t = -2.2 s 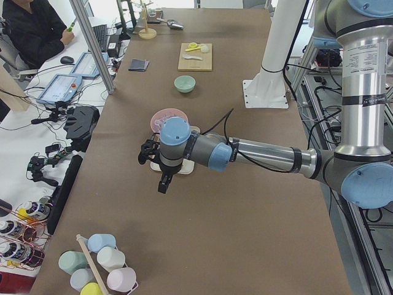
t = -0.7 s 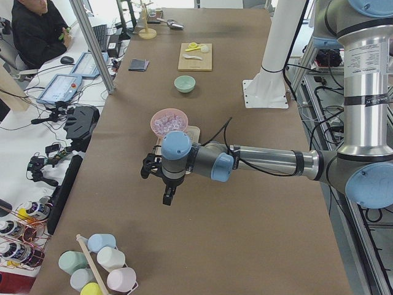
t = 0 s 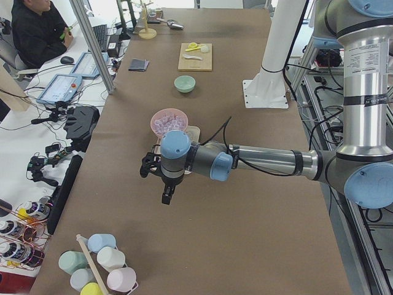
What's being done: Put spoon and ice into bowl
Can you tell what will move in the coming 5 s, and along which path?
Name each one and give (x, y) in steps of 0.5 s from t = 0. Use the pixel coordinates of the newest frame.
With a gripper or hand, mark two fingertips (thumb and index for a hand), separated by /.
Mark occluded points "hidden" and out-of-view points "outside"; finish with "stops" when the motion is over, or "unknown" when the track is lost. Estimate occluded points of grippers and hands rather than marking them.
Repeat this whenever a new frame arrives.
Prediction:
robot's left gripper: (168, 200)/(175, 180) (167, 199)/(174, 179) (167, 198)/(174, 178) (166, 196)/(173, 176) (163, 192)/(170, 172) (152, 173)/(159, 154) (156, 155)/(159, 136) (165, 138)/(165, 122) (170, 125)/(171, 110) (174, 120)/(175, 106) (174, 120)/(176, 109)

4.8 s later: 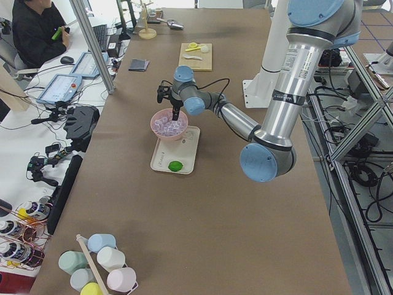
seated person's hand: (63, 28)/(66, 30) (63, 28)/(67, 31) (64, 29)/(68, 31) (64, 29)/(68, 31) (63, 29)/(66, 31) (62, 29)/(66, 31) (61, 29)/(66, 31) (65, 32)/(70, 34) (69, 34)/(75, 37) stops
robot's left gripper: (174, 120)/(175, 108) (174, 120)/(174, 108) (171, 122)/(166, 111) (171, 123)/(162, 114) (175, 122)/(165, 115) (181, 119)/(171, 113) (180, 119)/(170, 112) (176, 120)/(166, 114) (176, 122)/(166, 116) (177, 123)/(167, 117) (176, 124)/(168, 119)

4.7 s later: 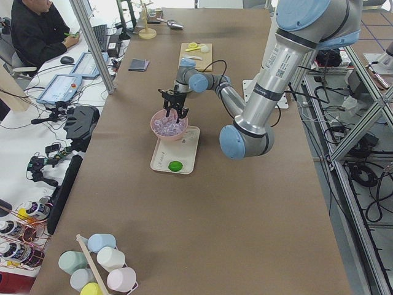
clear ice cube: (173, 121) (173, 121) (172, 119) (167, 106) (164, 94) (169, 87) (174, 81) (179, 78) (181, 80) stops
seated person's hand: (71, 36)/(79, 36) (71, 35)/(77, 35) (71, 34)/(76, 34) (71, 35)/(76, 35) (71, 35)/(77, 36) (71, 35)/(78, 37) (71, 35)/(79, 38) (69, 34)/(76, 37) (65, 32)/(71, 35) stops
robot's left gripper: (177, 123)/(167, 117) (175, 124)/(169, 120) (174, 121)/(171, 119) (170, 112)/(167, 109) (164, 94)/(161, 91) (170, 77)/(167, 74) (174, 78)/(172, 75) (181, 80)/(179, 77) (182, 82)/(180, 79) (184, 79)/(181, 77) (184, 79)/(182, 76)
robot's right gripper: (197, 9)/(196, 6) (197, 9)/(197, 6) (197, 9)/(197, 6) (195, 8)/(195, 5) (191, 11)/(191, 9) (190, 24)/(191, 20) (193, 38)/(194, 34) (195, 47)/(197, 42) (195, 54)/(197, 48) (194, 56)/(196, 50) (193, 59)/(195, 53)

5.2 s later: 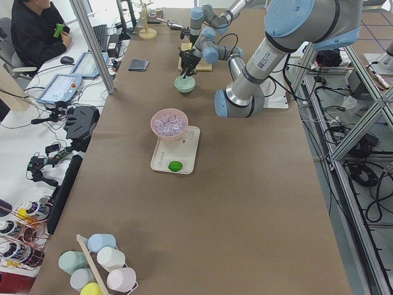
clear ice cube: (182, 77) (183, 82) (184, 87) (184, 87) (184, 87) (184, 87) hidden hidden hidden hidden hidden
robot's left gripper: (184, 79)/(182, 76) (184, 80)/(181, 77) (186, 82)/(180, 73) (187, 80)/(180, 70) (186, 78)/(184, 68) (177, 87)/(179, 79) (169, 90)/(173, 81) (165, 92)/(168, 84) (164, 93)/(167, 85) (160, 100)/(162, 90) (149, 128)/(152, 116)
robot's right gripper: (193, 59)/(195, 54) (193, 59)/(194, 56) (194, 59)/(194, 57) (193, 56)/(193, 55) (191, 54)/(191, 52) (190, 61)/(190, 60) (189, 74)/(189, 72) (189, 81)/(189, 79) (190, 81)/(190, 74) (183, 58)/(182, 49) (182, 43)/(181, 34)

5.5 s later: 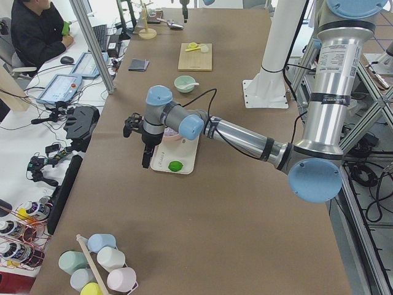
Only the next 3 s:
robot's left gripper: (146, 167)/(151, 151) (156, 185)/(156, 165) (162, 199)/(162, 177) (163, 202)/(163, 180) (164, 205)/(164, 183) (166, 210)/(166, 188) (167, 211)/(166, 189)
robot's right gripper: (186, 23)/(184, 16) (194, 13)/(193, 8) (196, 10)/(196, 5) stops

